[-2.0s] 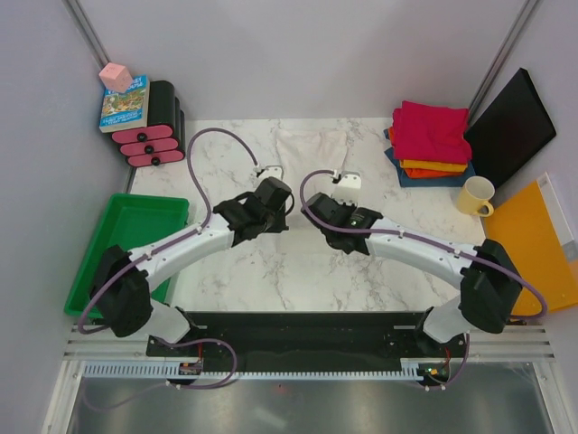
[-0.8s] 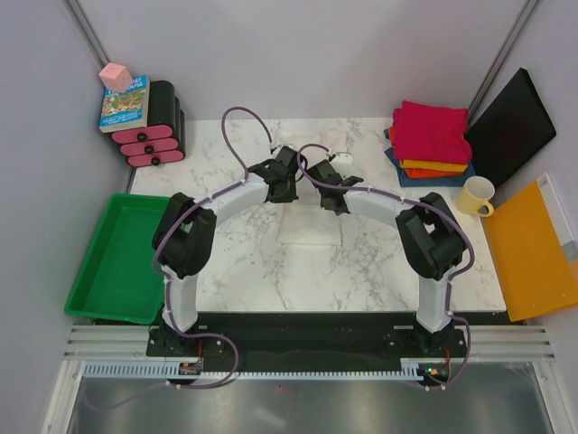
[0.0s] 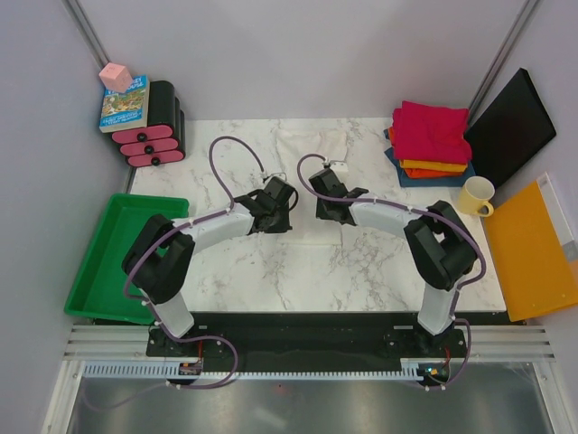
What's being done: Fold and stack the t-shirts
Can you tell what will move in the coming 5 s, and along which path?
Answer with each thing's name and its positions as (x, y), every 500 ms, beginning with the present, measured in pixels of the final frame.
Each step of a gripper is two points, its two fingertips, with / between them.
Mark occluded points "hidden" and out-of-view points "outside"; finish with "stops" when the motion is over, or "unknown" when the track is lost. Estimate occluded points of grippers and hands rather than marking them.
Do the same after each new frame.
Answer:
white t-shirt: (312, 186) (312, 186) (312, 186) (311, 188) (310, 199) (306, 221) (304, 229) (304, 221) (303, 211) (302, 204) (301, 199)
robot's left gripper: (285, 227)/(285, 227) (271, 232)/(290, 231) (269, 233)/(291, 232) (278, 239)/(285, 238) (282, 243)/(282, 243) (276, 285)/(276, 285) (275, 286)/(275, 286) (277, 246)/(277, 246) (270, 200)/(270, 200) (277, 179)/(277, 179) (277, 167)/(277, 167)
robot's right gripper: (325, 211)/(325, 211) (321, 204)/(338, 205) (335, 236)/(354, 237) (338, 239)/(350, 240) (339, 246)/(339, 246) (331, 285)/(331, 285) (337, 289)/(337, 289) (341, 242)/(341, 242) (335, 182)/(335, 182) (332, 164)/(332, 164) (332, 161)/(332, 161)

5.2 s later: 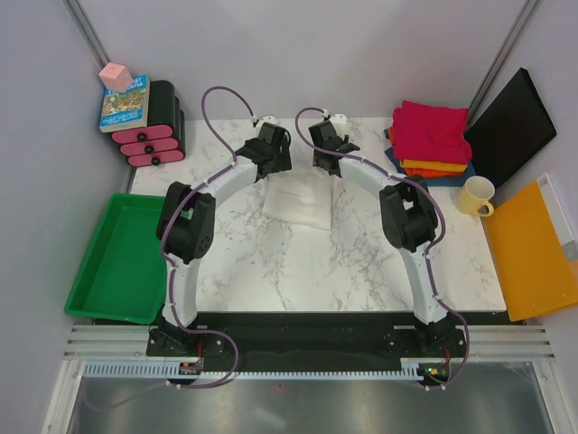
white t-shirt: (300, 197) (300, 197) (300, 198) (300, 201) (309, 220) (314, 218) stops
robot's left gripper: (263, 167)/(285, 164) (273, 170)/(286, 168) (281, 183)/(294, 182) (281, 186)/(295, 184) (282, 211)/(296, 209) (265, 207)/(292, 205) (230, 213)/(259, 212) (235, 234)/(262, 236) (240, 233)/(266, 236) (264, 251)/(290, 257) (271, 256)/(297, 262)
robot's right gripper: (323, 159)/(337, 160) (307, 165)/(307, 165) (317, 183)/(317, 183) (319, 183)/(319, 183) (326, 202)/(326, 202) (325, 184)/(354, 186) (387, 179)/(422, 184) (407, 213)/(437, 221) (401, 202)/(430, 209) (388, 218)/(416, 216) (390, 204)/(418, 203)

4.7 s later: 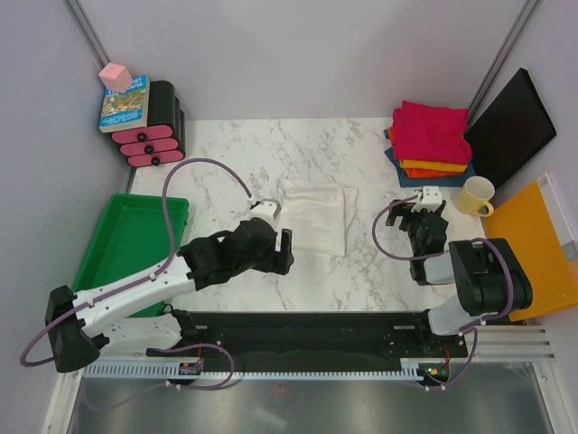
white t-shirt: (314, 217) (314, 217) (314, 217) (314, 217) (314, 218) (314, 219) (325, 220) (335, 223) (337, 225) stops
robot's left gripper: (266, 252)/(292, 259) (274, 260)/(300, 267) (286, 268)/(314, 274) (294, 249)/(326, 249) (268, 222)/(296, 219) (281, 219)/(294, 220) (287, 218)/(298, 218) (304, 224)/(315, 224) (305, 226)/(316, 226) stops
robot's right gripper: (390, 204)/(418, 203) (390, 204)/(418, 203) (390, 204)/(418, 203) (386, 206)/(414, 204) (376, 159)/(401, 148) (391, 203)/(405, 198) (380, 214)/(398, 208) (365, 223)/(383, 221) (363, 231)/(383, 230) (360, 226)/(375, 225) (365, 228)/(365, 228)

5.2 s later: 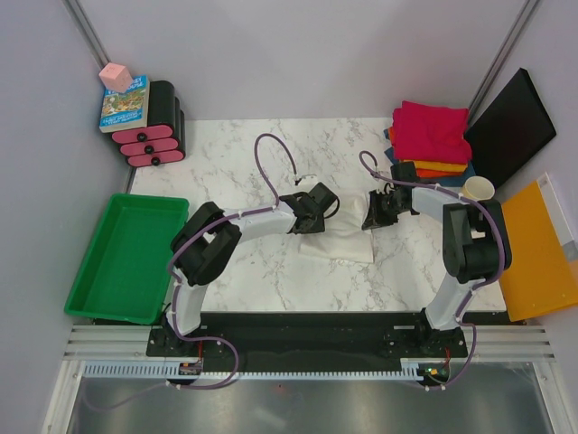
white t-shirt: (339, 225) (355, 223) (358, 206) (366, 153) (379, 140) (394, 129) (411, 119) (424, 116) (412, 106) (418, 101) (420, 122)
robot's left gripper: (306, 228)/(318, 227) (291, 235)/(320, 233) (284, 268)/(315, 266) (280, 287)/(312, 284) (280, 302)/(311, 299) (289, 307)/(321, 305) (291, 311)/(322, 309) (294, 313)/(325, 311) (292, 308)/(323, 305) (277, 290)/(307, 283) (273, 292)/(303, 285)
robot's right gripper: (365, 228)/(365, 228) (375, 213)/(375, 213) (377, 187)/(377, 187) (377, 135)/(377, 135) (387, 120)/(387, 120) (415, 111)/(415, 111) (432, 93)/(432, 93) (448, 102)/(448, 102) (431, 83)/(431, 83) (438, 77)/(438, 77) (441, 105)/(441, 105)

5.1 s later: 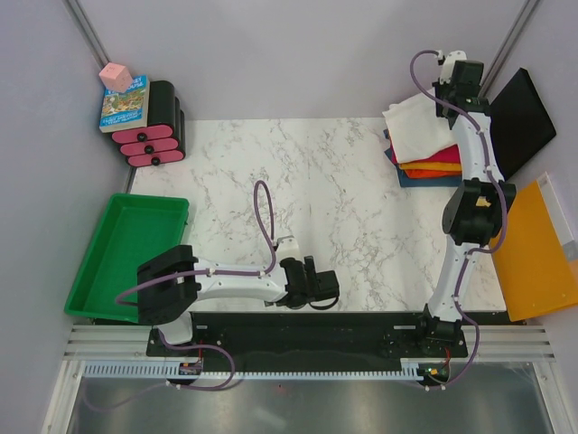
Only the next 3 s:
robot's left gripper: (274, 292)/(304, 285) (280, 290)/(311, 284) (281, 290)/(312, 284) (292, 288)/(323, 284) (293, 285)/(324, 280) stops
robot's right gripper: (446, 107)/(446, 107) (461, 127)/(461, 127) (457, 133)/(464, 133) (458, 107)/(458, 107) (435, 123)/(435, 123) (430, 126)/(441, 126) (439, 104)/(473, 102)

